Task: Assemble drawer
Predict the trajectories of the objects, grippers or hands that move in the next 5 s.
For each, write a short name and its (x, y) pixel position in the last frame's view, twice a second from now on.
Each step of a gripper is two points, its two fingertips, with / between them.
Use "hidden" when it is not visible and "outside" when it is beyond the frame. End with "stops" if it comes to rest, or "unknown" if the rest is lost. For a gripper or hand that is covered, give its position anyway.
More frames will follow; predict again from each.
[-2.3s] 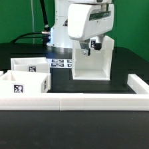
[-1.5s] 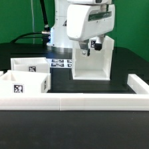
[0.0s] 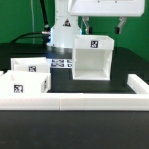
white drawer housing: (93, 58) (93, 58) (93, 58) (93, 58) (93, 58) (93, 60) (98, 67) (101, 70) (101, 70) (100, 69) (108, 69)
gripper: (92, 33)/(115, 33) (95, 33)/(117, 33) (99, 42)/(119, 42) (102, 44)/(115, 44) (108, 44)/(109, 44) (109, 45)/(110, 45) (116, 50)/(117, 50) (120, 54)/(122, 54) (122, 53)/(124, 53) (122, 54)/(123, 54) (125, 52)/(127, 52)

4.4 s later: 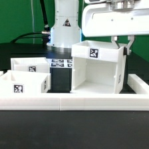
white drawer housing: (99, 69) (106, 69) (114, 69) (124, 70) (126, 72) stops
gripper: (123, 54)/(124, 54) (125, 52)/(126, 52) (131, 54)/(132, 54) (136, 59)/(137, 59) (139, 60)/(140, 60) (133, 55)/(144, 55) (107, 36)/(132, 30) (97, 38)/(125, 34) (51, 50)/(79, 47) (45, 53)/(73, 51) (31, 67)/(58, 67)

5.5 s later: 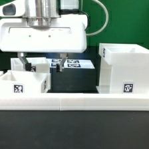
white drawer housing: (126, 73) (126, 73) (126, 73) (126, 73) (126, 73) (126, 73) (126, 72) (123, 72) stops
white drawer with knob: (24, 85) (24, 85) (24, 85) (24, 85) (23, 85) (22, 84) (22, 83) (24, 77) (30, 78) (35, 78) (46, 79)
gripper: (30, 71)/(56, 71) (29, 83)/(55, 85) (29, 86)/(55, 88) (29, 86)/(54, 88) (32, 86)/(52, 88) (42, 87)/(44, 87) (42, 87)/(44, 87) (43, 77)/(44, 77) (42, 78)/(44, 78) (46, 77)/(48, 76) (47, 76)/(47, 75)

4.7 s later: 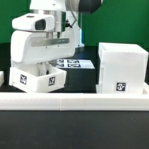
white drawer with knob: (38, 78) (52, 79) (57, 79) (57, 80) (60, 81) (68, 83) (79, 83) (83, 84) (84, 84) stops
gripper: (45, 77)/(47, 76) (50, 76)/(51, 75) (57, 75)/(58, 74) (49, 76)/(49, 75) (60, 77)/(60, 77) (64, 79)/(64, 78) (74, 79)/(74, 79) (75, 80)/(75, 79) (75, 80)/(75, 79) (76, 80)/(76, 80) (77, 81)/(77, 81)

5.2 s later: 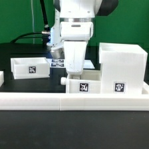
white drawer housing: (122, 72) (125, 71) (126, 71) (126, 72) (127, 73) stops
white drawer with knob: (84, 84) (89, 86) (91, 86) (92, 87) (93, 88) (93, 88) (93, 88) (94, 88) (95, 89) stops
gripper: (77, 81)/(77, 81) (81, 83)/(81, 82) (80, 83)/(80, 83) (85, 84)/(85, 84) (83, 85)/(83, 84) (83, 85)/(83, 84) (82, 85)/(82, 84) (84, 84)/(84, 84) (84, 85)/(84, 84) (86, 83)/(84, 77) (83, 72)/(81, 63)

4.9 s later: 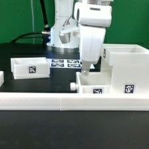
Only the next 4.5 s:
white drawer with knob: (96, 89) (96, 89) (96, 89) (96, 89) (96, 89) (96, 89) (96, 89) (96, 89) (103, 88) (111, 88)
gripper: (85, 74)/(84, 65) (73, 72)/(72, 63) (71, 80)/(68, 70) (61, 84)/(60, 74) (60, 90)/(60, 78) (66, 91)/(65, 79) (72, 94)/(69, 82) (74, 96)/(71, 84) (79, 97)/(75, 85) (89, 99)/(84, 86)

